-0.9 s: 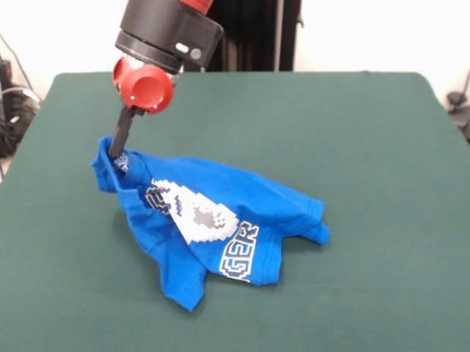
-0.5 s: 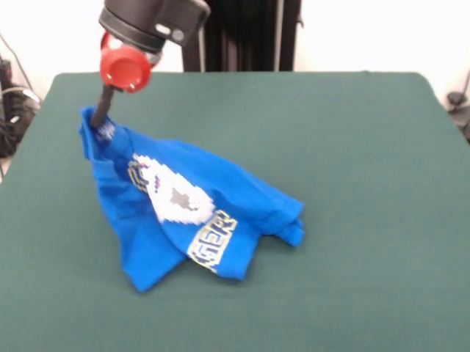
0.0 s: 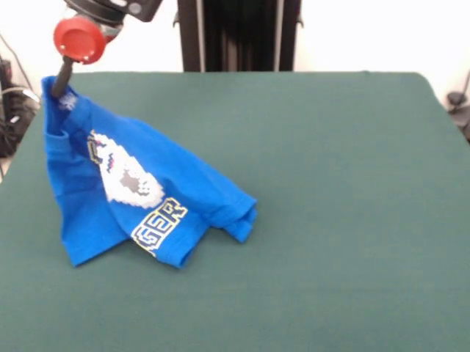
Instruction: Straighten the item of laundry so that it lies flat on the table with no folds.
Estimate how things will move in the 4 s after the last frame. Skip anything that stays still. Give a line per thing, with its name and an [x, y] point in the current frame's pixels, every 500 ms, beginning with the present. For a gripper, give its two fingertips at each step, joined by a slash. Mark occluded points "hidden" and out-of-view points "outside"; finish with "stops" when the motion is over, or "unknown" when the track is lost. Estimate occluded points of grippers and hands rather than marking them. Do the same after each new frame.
blue printed t-shirt: [134, 181] [122, 188] [117, 194] stops
gripper: [58, 92]/[58, 92] [37, 110]/[37, 110] [50, 126]/[52, 111] [42, 114]/[47, 99] [46, 96]/[53, 82] [97, 98]/[99, 82] [119, 106]/[119, 90] [101, 123]/[103, 106] [135, 182]/[136, 160]

